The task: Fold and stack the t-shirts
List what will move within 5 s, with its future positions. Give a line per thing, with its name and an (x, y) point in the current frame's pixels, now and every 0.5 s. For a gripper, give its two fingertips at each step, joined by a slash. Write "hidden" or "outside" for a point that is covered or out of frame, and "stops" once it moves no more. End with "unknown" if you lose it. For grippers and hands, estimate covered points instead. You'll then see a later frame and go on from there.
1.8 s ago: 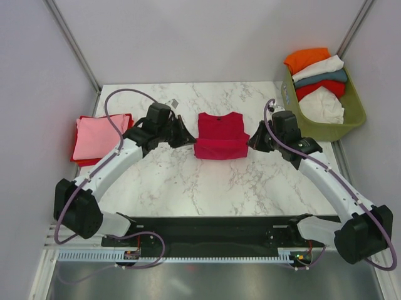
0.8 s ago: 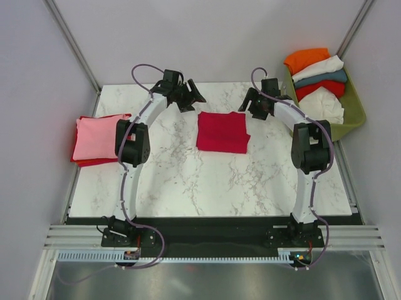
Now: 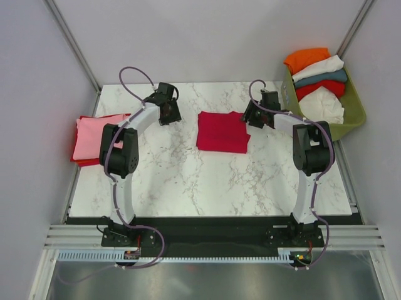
stack of folded pink and red shirts: (101, 139) (101, 139) (102, 139) (103, 139) (111, 138) (124, 137) (136, 135) stops
robot's left gripper: (169, 124)/(178, 121) (147, 133)/(152, 133) (128, 138)/(133, 139) (128, 139)/(128, 139) (150, 137)/(150, 137) (166, 128)/(180, 128) (185, 119)/(200, 116) (192, 125)/(203, 123) (197, 119)/(206, 117) (203, 119)/(205, 118) (204, 119)/(205, 119)
robot's right gripper: (241, 120)/(249, 123) (243, 121)/(251, 124) (243, 121)/(251, 125) (243, 122)/(251, 125) (243, 122)/(250, 125) (241, 119)/(250, 124) (240, 119)/(248, 123) (239, 116)/(246, 119) (237, 114)/(244, 117) (237, 114)/(243, 117) (235, 116)/(236, 117)

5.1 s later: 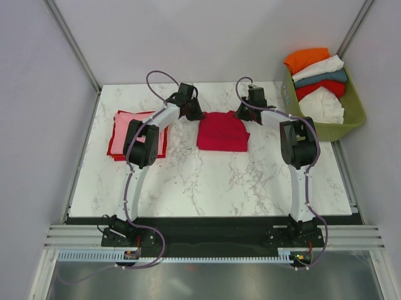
crimson t-shirt: (222, 131) (220, 137) (214, 126) (185, 117) (146, 127) (130, 132) (130, 133) (132, 138) (134, 138) (136, 134) (137, 130)
robot's left gripper: (204, 119)/(204, 119) (199, 122)/(200, 122) (191, 112)/(192, 112) (154, 99)/(155, 98) (104, 109)/(104, 108) (98, 118)/(99, 118) (98, 117)/(99, 116) (98, 122)/(98, 122) (102, 124)/(102, 124) (104, 118)/(105, 118) (111, 112)/(111, 112)
robot's right gripper: (235, 117)/(235, 117) (234, 118)/(234, 118) (234, 110)/(234, 110) (207, 97)/(207, 97) (157, 114)/(157, 114) (148, 117)/(148, 117) (148, 117)/(148, 117) (147, 122)/(147, 122) (149, 121)/(149, 121) (150, 115)/(150, 115) (154, 110)/(154, 110)

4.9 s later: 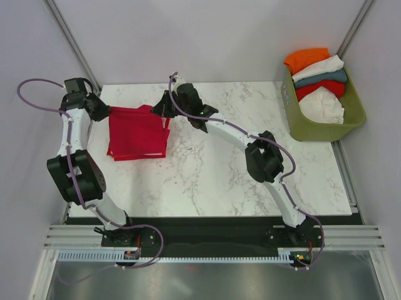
robot's left gripper: (109, 113)/(109, 112) (108, 111)/(116, 102) (105, 107)/(113, 99) (121, 127)/(123, 125) (124, 129)/(124, 129) (123, 135)/(123, 135) (137, 120)/(137, 120) (181, 131)/(181, 131) (177, 130)/(192, 128) (178, 134)/(191, 133) (161, 138)/(172, 136)
robot's right gripper: (154, 110)/(154, 110) (157, 106)/(166, 106) (169, 113)/(176, 113) (146, 134)/(146, 134) (143, 145)/(143, 145) (152, 148)/(152, 148) (183, 132)/(183, 132) (234, 145)/(237, 144) (242, 157)/(257, 157) (240, 158)/(256, 158) (240, 161)/(256, 160)

